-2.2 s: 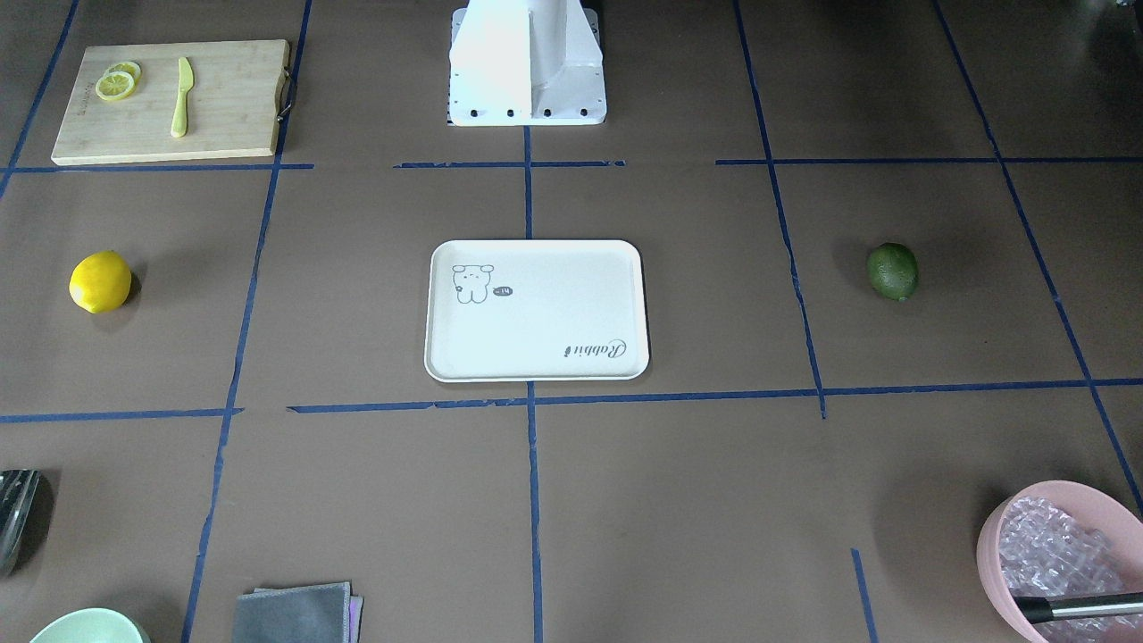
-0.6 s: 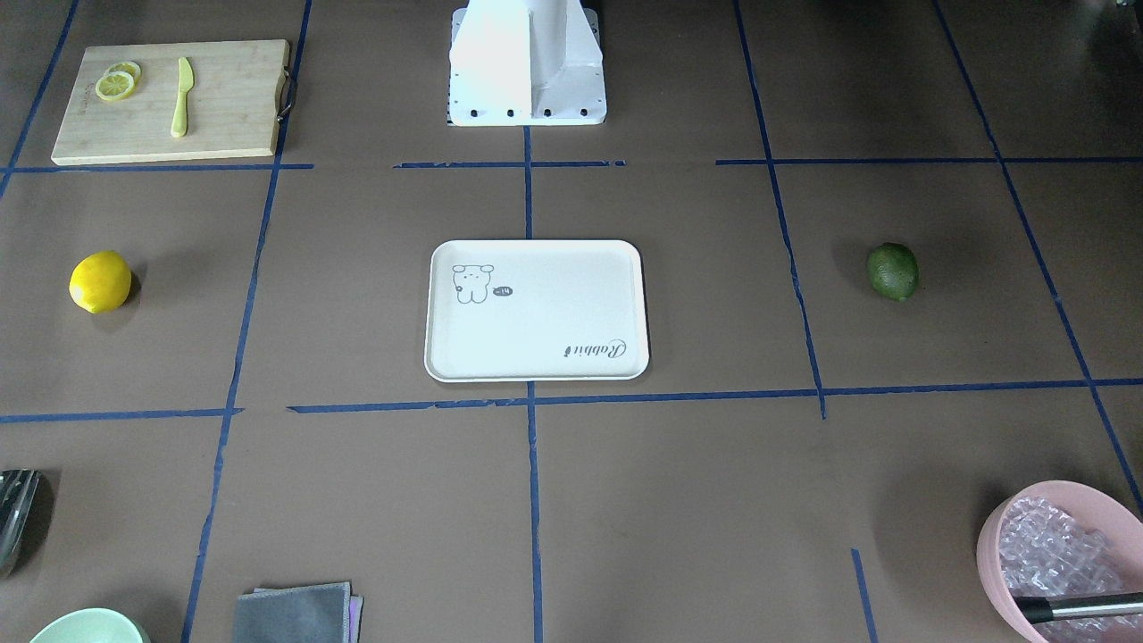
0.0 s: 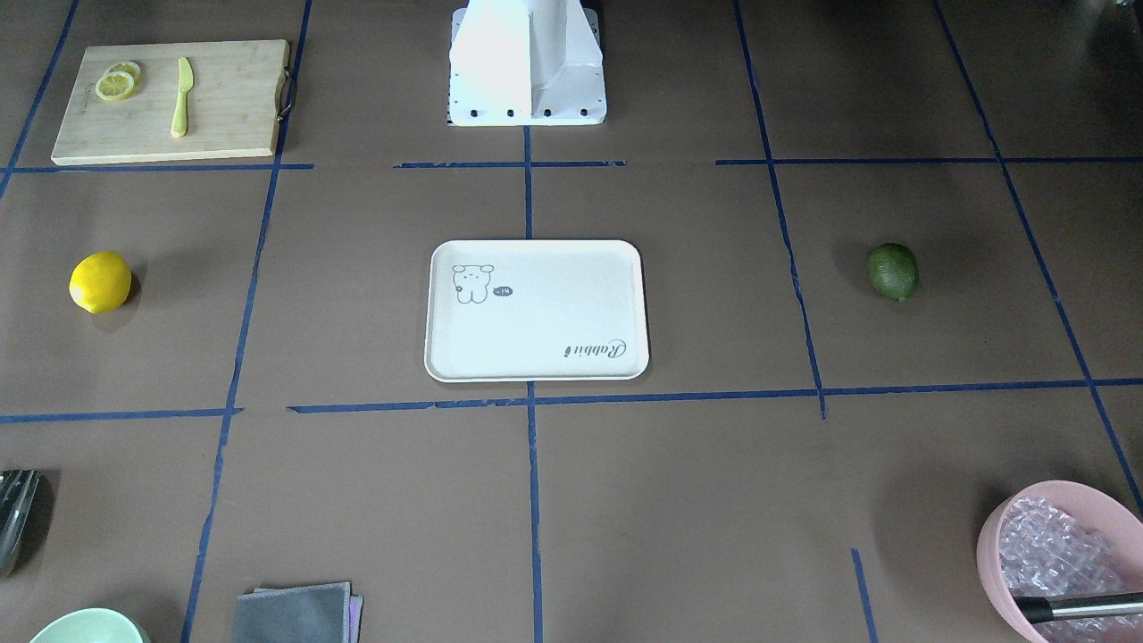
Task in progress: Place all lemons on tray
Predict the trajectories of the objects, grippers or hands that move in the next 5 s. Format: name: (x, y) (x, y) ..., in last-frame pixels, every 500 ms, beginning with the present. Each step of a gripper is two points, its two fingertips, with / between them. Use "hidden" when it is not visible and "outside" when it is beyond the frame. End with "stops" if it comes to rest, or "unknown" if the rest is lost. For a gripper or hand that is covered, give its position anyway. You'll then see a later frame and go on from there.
yellow lemon: (100, 282) (100, 282) (100, 282) (100, 282) (98, 281) (96, 278) (139, 256) (206, 224) (309, 211) (401, 211) (427, 223)
robot's left gripper: outside outside outside outside outside outside outside (1101, 230)/(1033, 228) (998, 248)/(936, 250) (951, 257)/(891, 261) (933, 272)/(877, 276)
robot's right gripper: outside (28, 275)/outside (107, 269)/(41, 270) (128, 273)/(63, 274) (139, 285)/(75, 287) (130, 287)/(84, 288) (133, 248)/(84, 249) (224, 221)/(171, 223) (341, 206)/(289, 208) (440, 214)/(390, 215) (483, 226)/(433, 226)

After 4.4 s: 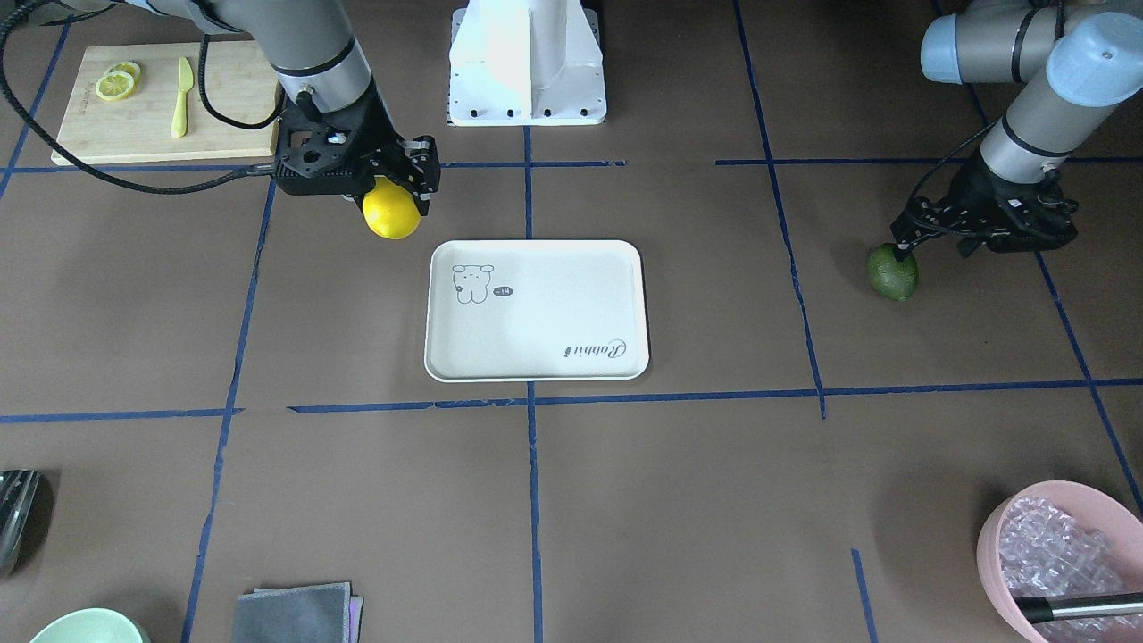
yellow lemon: (393, 207) (420, 219) (446, 231) (473, 244) (482, 268) (487, 280) (491, 288) (495, 296) stops
dark green lemon: (893, 271) (893, 271) (893, 271) (893, 271) (880, 225) (831, 216) (771, 219) (712, 221) (660, 246) (607, 272) (589, 281)
robot's left gripper: (958, 253)/(898, 257) (937, 270)/(880, 273) (923, 271)/(868, 274) (909, 271)/(868, 274) (895, 226)/(854, 229) (870, 201)/(827, 206) (815, 198)/(772, 204) (732, 213)/(689, 220) (654, 255)/(612, 265) (617, 271)/(576, 280) (600, 283)/(559, 292)
robot's right gripper: (422, 212)/(372, 213) (475, 224)/(426, 224) (495, 236)/(446, 235) (502, 250)/(455, 248) (510, 273)/(465, 272) (512, 297)/(468, 295) (527, 295)/(467, 294) (486, 285)/(417, 284) (356, 266)/(276, 268) (245, 264)/(160, 268) (163, 259)/(73, 265)

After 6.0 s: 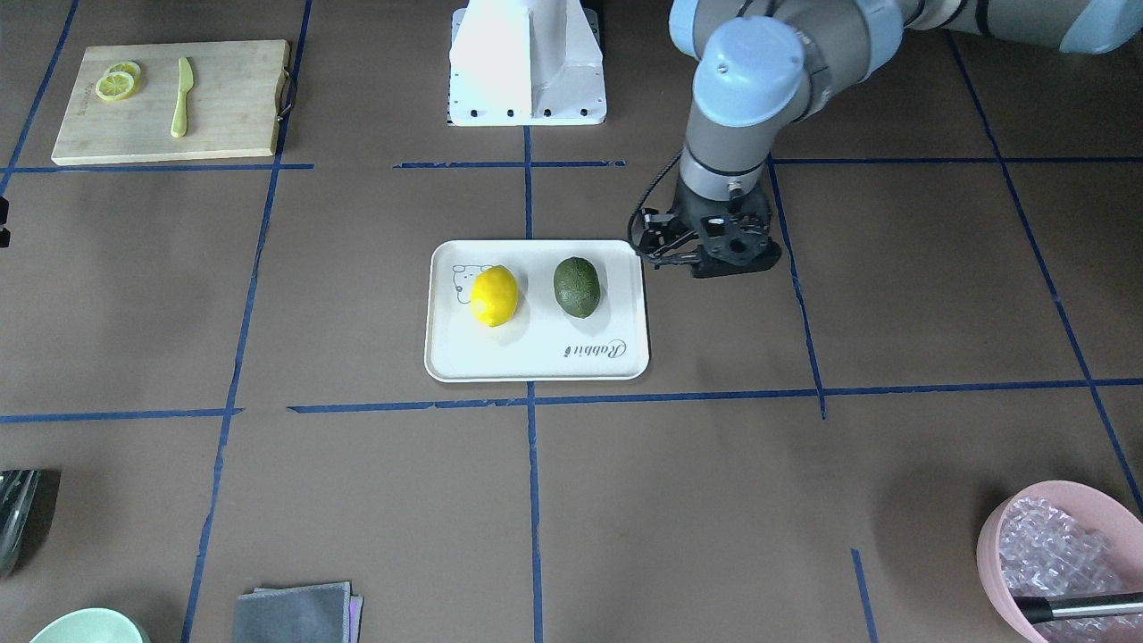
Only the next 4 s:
robot's left gripper: (722, 256)/(655, 264) (908, 244)/(834, 242) (1108, 226)/(1028, 218) outside/(1132, 185) outside outside outside outside outside
robot's right gripper: (4, 243)/outside outside outside outside outside outside stops

